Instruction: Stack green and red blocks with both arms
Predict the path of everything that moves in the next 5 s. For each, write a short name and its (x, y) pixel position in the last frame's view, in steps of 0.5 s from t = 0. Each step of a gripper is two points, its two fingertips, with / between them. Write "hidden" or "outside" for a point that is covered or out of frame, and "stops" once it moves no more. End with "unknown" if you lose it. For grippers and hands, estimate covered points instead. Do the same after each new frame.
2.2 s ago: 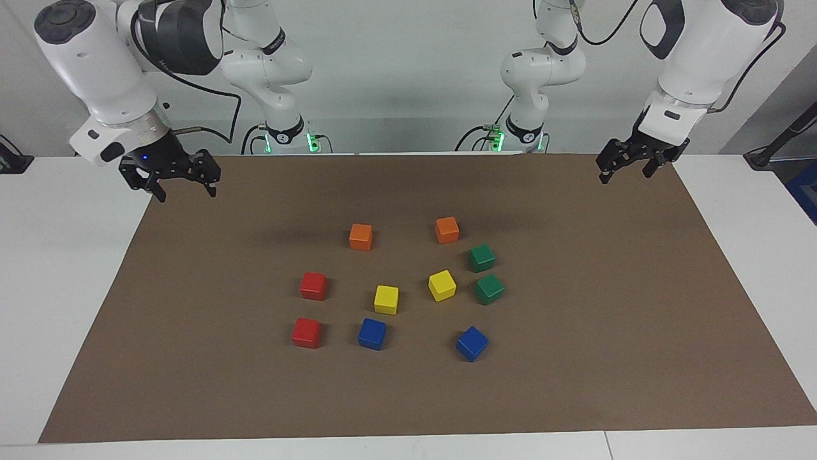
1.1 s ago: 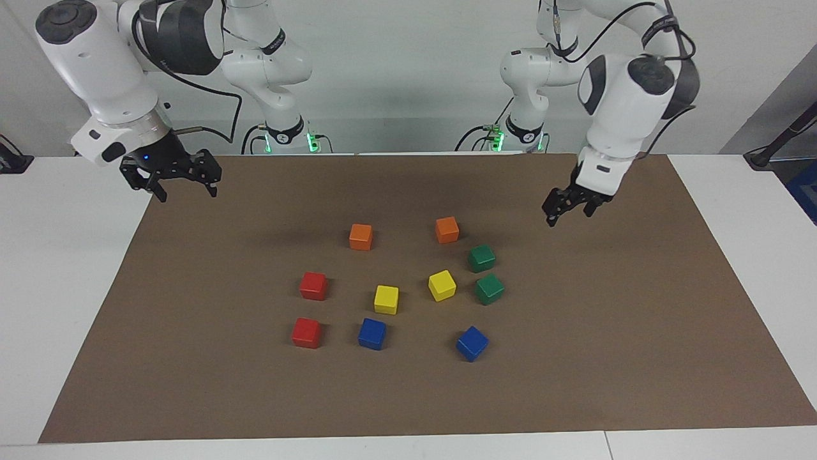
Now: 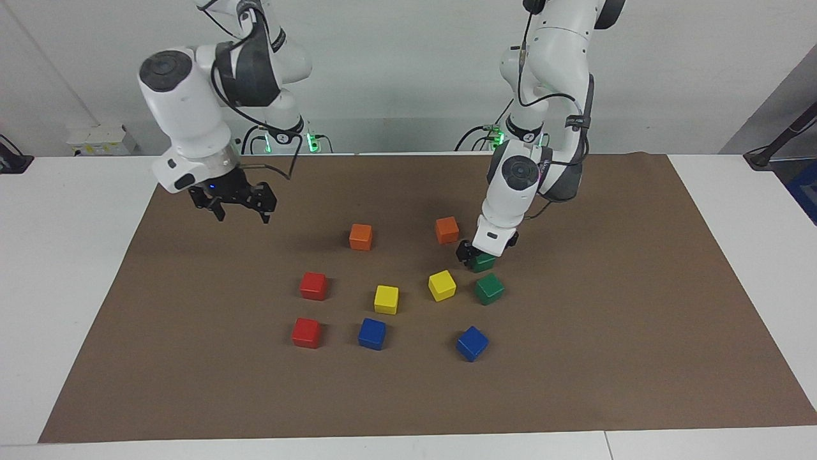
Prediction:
green block: (483, 259) (493, 258) (544, 258) (599, 270) (597, 278) stops
green block: (489, 289) (489, 289) (489, 289) (489, 289) (489, 289) (489, 289) (489, 289) (489, 290) (489, 291) (507, 285) (537, 273)
red block: (313, 286) (313, 286) (312, 287) (311, 287) (297, 287) (247, 281) (216, 280) (215, 285) (215, 289) stops
robot's left gripper: (467, 264)/(497, 255) (470, 267)/(489, 258) (542, 260)/(559, 255) (584, 273)/(603, 272) (586, 281)/(605, 280) (583, 281)/(601, 278) (587, 282)/(617, 273) (497, 303)/(526, 284) (483, 305)/(510, 287) (473, 304)/(498, 287) (486, 294)/(501, 284)
robot's right gripper: (222, 218)/(264, 220) (282, 260)/(316, 269) (286, 275)/(320, 283) (292, 281)/(324, 288) (298, 286)/(318, 289) (232, 279)/(254, 279) (202, 284)/(224, 283) (205, 293)/(227, 291) (188, 280)/(229, 278) (246, 296)/(286, 301) (283, 322)/(320, 330)

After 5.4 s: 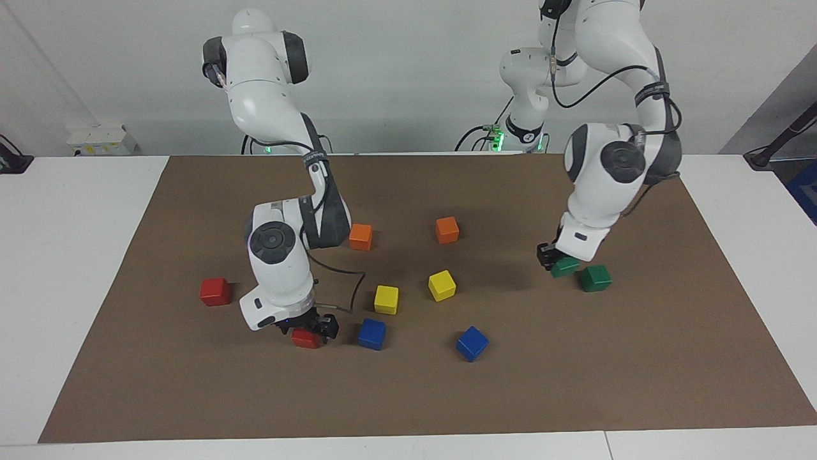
green block: (563, 263) (603, 265) stops
red block: (306, 335) (305, 335) (273, 313) (212, 271) (206, 277) stops
robot's left gripper: (548, 268)/(568, 262) (594, 266)/(614, 264) (596, 269)/(616, 267) (593, 270)/(613, 269) (593, 272)/(613, 271) (587, 265)/(620, 263) (609, 233)/(645, 230) (613, 199)/(651, 196) (606, 199)/(645, 196) (607, 191)/(646, 189) (603, 185)/(642, 182)
robot's right gripper: (287, 332)/(323, 340) (294, 335)/(321, 341) (285, 327)/(307, 330) (202, 275)/(225, 272) (198, 282)/(221, 279) (199, 287)/(221, 284) (197, 287)/(224, 283) (189, 284)/(229, 278) (185, 229)/(230, 221) (181, 195)/(226, 187) (174, 192)/(220, 189)

